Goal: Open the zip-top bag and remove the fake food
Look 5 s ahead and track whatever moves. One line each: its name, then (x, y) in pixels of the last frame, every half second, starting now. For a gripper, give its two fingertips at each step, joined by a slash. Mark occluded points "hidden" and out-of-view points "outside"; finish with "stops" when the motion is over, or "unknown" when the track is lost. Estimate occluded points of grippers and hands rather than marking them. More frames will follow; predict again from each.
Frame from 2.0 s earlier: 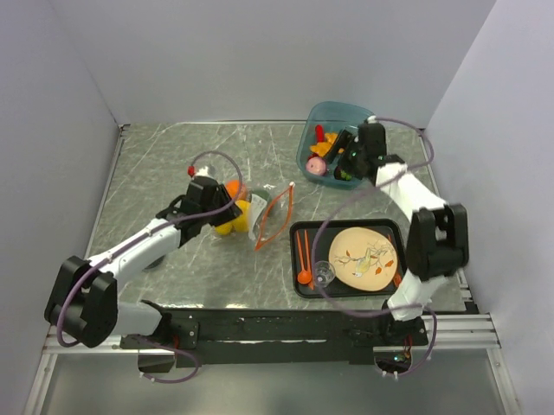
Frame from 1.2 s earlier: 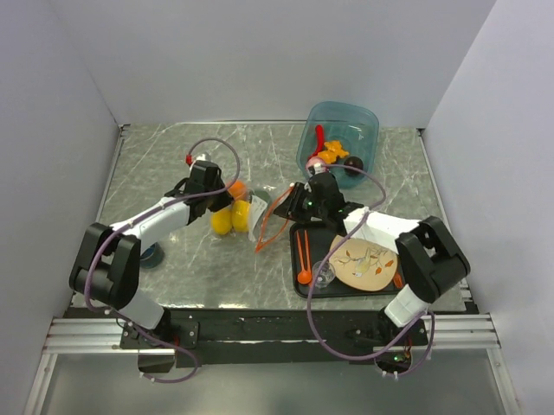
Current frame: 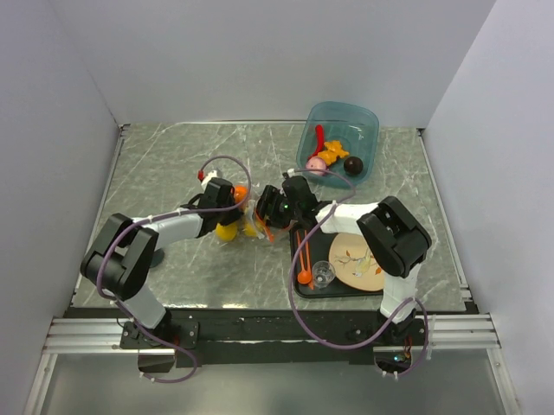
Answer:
yellow bell pepper: (254, 222) (258, 215) (269, 218) (308, 185) (339, 152) (338, 169) stops
green avocado: hidden hidden (258, 211) (258, 211) (258, 209) (258, 209) (259, 211) (262, 216) (260, 218) (258, 221) (259, 224)
orange fruit: (240, 195) (231, 196) (230, 198) (230, 199) (231, 200) (229, 203) (230, 203) (232, 204) (233, 207) (231, 209) (227, 212)
yellow lemon: (226, 229) (215, 230) (213, 231) (213, 231) (215, 231) (215, 229) (216, 229) (221, 228) (219, 230) (216, 234) (214, 239)
robot's left gripper: (241, 213)/(241, 213) (231, 217)/(231, 217) (229, 217)/(229, 217) (230, 218)/(230, 218) (234, 215)/(239, 212) (237, 197)/(244, 194) (248, 195)/(251, 193) (250, 200)/(252, 199) (253, 204)/(253, 204) (250, 203)/(250, 203) (244, 209)/(244, 209)
robot's right gripper: (249, 216)/(264, 222) (254, 208)/(270, 213) (264, 216)/(281, 220) (308, 176)/(324, 184) (336, 141)/(352, 156) (326, 165)/(333, 170) (277, 214)/(279, 215) (259, 212)/(272, 220) (253, 212)/(268, 218) (249, 213)/(261, 218) (255, 211)/(265, 214)

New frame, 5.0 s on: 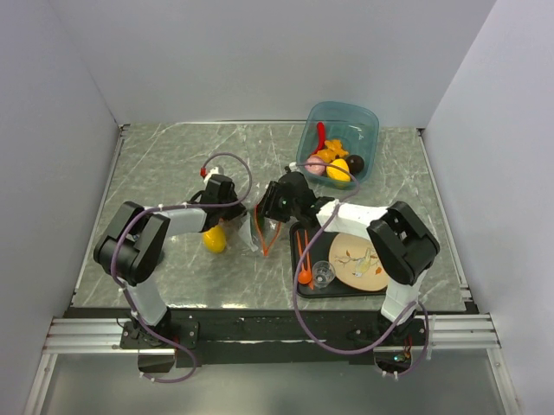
clear zip-top bag with orange zipper: (241, 223) (241, 223) (241, 223) (241, 223) (237, 222) (235, 222) (236, 222) (236, 222) (236, 222) (235, 216) (233, 214)
green avocado: (259, 224) (259, 224) (256, 226) (261, 229) (286, 204) (316, 166) (331, 138) (337, 126) stops
orange fruit: (227, 212) (227, 212) (227, 212) (227, 212) (223, 212) (220, 211) (220, 209) (221, 206) (224, 199) (222, 196) (214, 196)
yellow lemon: (214, 239) (214, 239) (213, 238) (213, 238) (210, 238) (208, 237) (208, 235) (207, 234) (206, 231) stops
robot's left gripper: (244, 209)/(244, 209) (244, 209)/(244, 209) (244, 208)/(244, 208) (244, 208)/(244, 208) (242, 208)/(242, 208) (239, 207)/(239, 207) (235, 196)/(240, 194) (208, 202)/(214, 198) (210, 203)/(213, 201) (210, 202)/(213, 200) (212, 184)/(214, 182)
robot's right gripper: (255, 211)/(265, 214) (253, 213)/(265, 216) (243, 217)/(261, 219) (250, 221)/(266, 223) (268, 201)/(284, 204) (321, 141)/(336, 148) (318, 132)/(340, 143) (285, 206)/(289, 207) (256, 226)/(259, 227) (244, 216)/(252, 221) (236, 211)/(246, 217)

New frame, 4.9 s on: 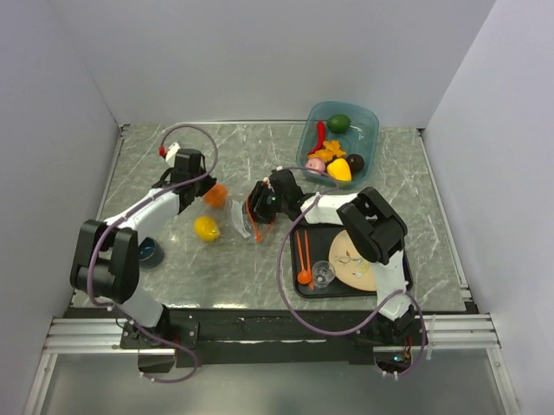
clear zip-top bag with orange zipper: (233, 214) (232, 214) (233, 215) (232, 218) (231, 220) (228, 222) (228, 223) (227, 224) (225, 226) (227, 227) (233, 227)
orange fruit: (215, 195) (213, 197) (213, 203) (217, 212) (220, 221) (219, 226) (220, 227) (220, 227) (225, 227) (231, 228) (238, 229)
yellow lemon: (206, 228) (205, 229) (206, 233) (208, 235) (206, 237) (202, 239) (203, 241) (204, 243) (206, 243) (208, 244) (215, 246)
robot's left gripper: (211, 182)/(214, 180) (206, 185)/(208, 183) (203, 193)/(207, 190) (210, 200)/(210, 200) (218, 203)/(218, 203) (223, 203)/(223, 203) (208, 196)/(210, 196) (205, 224)/(205, 224) (212, 222)/(212, 222) (216, 221)/(216, 221) (217, 222)/(217, 222)
robot's right gripper: (238, 211)/(248, 218) (235, 212)/(245, 220) (234, 211)/(245, 220) (231, 210)/(243, 219) (223, 212)/(234, 222) (220, 218)/(234, 228) (220, 219)/(234, 228) (220, 220)/(234, 229) (217, 217)/(234, 223) (218, 221)/(238, 226) (223, 225)/(240, 229)

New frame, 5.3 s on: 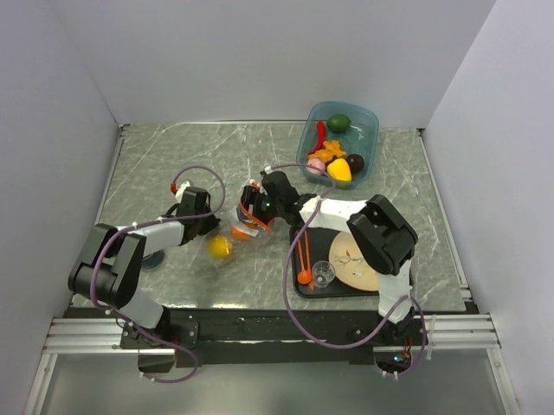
orange fruit: (241, 230) (246, 231) (249, 231) (258, 232) (261, 234) (269, 216) (314, 151) (319, 145) (318, 148) stops
yellow lemon: (219, 246) (221, 244) (220, 247) (223, 248) (223, 249) (218, 245) (220, 239) (220, 237) (219, 237) stops
knobbly orange ginger piece: (328, 152) (328, 152) (328, 152) (328, 152) (328, 152) (328, 152) (328, 152) (332, 151) (337, 149) stops
robot's left gripper: (217, 222)/(217, 222) (214, 214)/(214, 214) (228, 223)/(228, 223) (239, 236)/(239, 236) (241, 239)/(241, 239) (233, 236)/(233, 236) (240, 217)/(240, 217) (236, 212)/(236, 211) (219, 222)/(225, 219) (205, 249)/(217, 239) (208, 248)/(210, 246)
robot's right gripper: (232, 220)/(249, 224) (235, 219)/(256, 224) (242, 219)/(260, 223) (246, 227)/(266, 229) (248, 233)/(267, 233) (258, 216)/(276, 218) (307, 149)/(324, 157) (319, 124)/(340, 135) (300, 178)/(318, 184) (266, 223)/(288, 224) (270, 222)/(273, 222)

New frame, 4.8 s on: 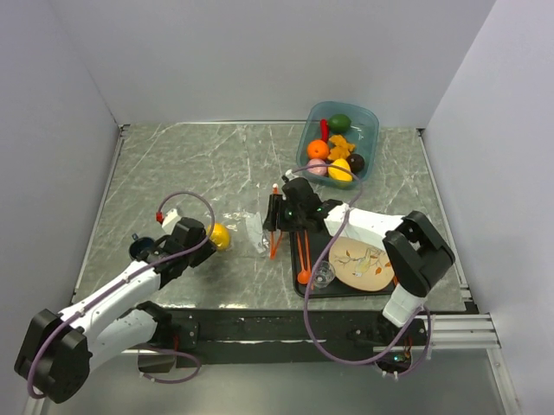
clear zip-top bag with orange zipper: (246, 226) (244, 218) (243, 217) (245, 215) (247, 210) (248, 208) (248, 207) (247, 207) (246, 207) stops
yellow lemon: (219, 236) (217, 228) (219, 227) (225, 220) (238, 212) (241, 204) (241, 204) (245, 201) (247, 200) stops
robot's left gripper: (206, 252)/(215, 245) (207, 243)/(207, 243) (205, 247)/(211, 242) (213, 240)/(213, 240) (212, 228)/(212, 228) (201, 237)/(212, 231) (230, 199)/(233, 198) (232, 198)/(233, 197) (232, 201)/(233, 200) (236, 199)/(237, 198) (230, 195)/(231, 195)
robot's right gripper: (265, 226)/(278, 226) (270, 216)/(270, 216) (273, 217)/(273, 217) (274, 217)/(274, 217) (274, 212)/(274, 212) (273, 211)/(273, 211) (267, 210)/(272, 210) (287, 199)/(290, 200) (275, 203)/(276, 203) (260, 203)/(264, 205) (253, 197)/(259, 201)

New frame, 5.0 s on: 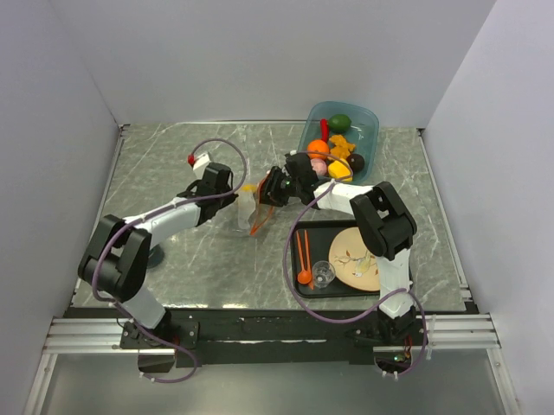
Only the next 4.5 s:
yellow lemon: (248, 195) (251, 196) (253, 198) (255, 200) (261, 203) (278, 191) (318, 153) (343, 148) (355, 147) (358, 145)
robot's left gripper: (230, 195)/(231, 194) (236, 193)/(237, 192) (239, 195)/(239, 194) (242, 202)/(242, 202) (234, 203)/(234, 203) (231, 202)/(231, 202) (231, 202)/(231, 202) (229, 189)/(230, 188) (222, 191)/(234, 183) (222, 219)/(245, 210)
robot's right gripper: (252, 197)/(259, 201) (248, 195)/(260, 204) (245, 195)/(259, 203) (245, 198)/(257, 205) (251, 199)/(265, 206) (267, 194)/(282, 199) (316, 142)/(330, 151) (345, 135)/(359, 144) (337, 148)/(359, 161) (311, 213)/(335, 218)

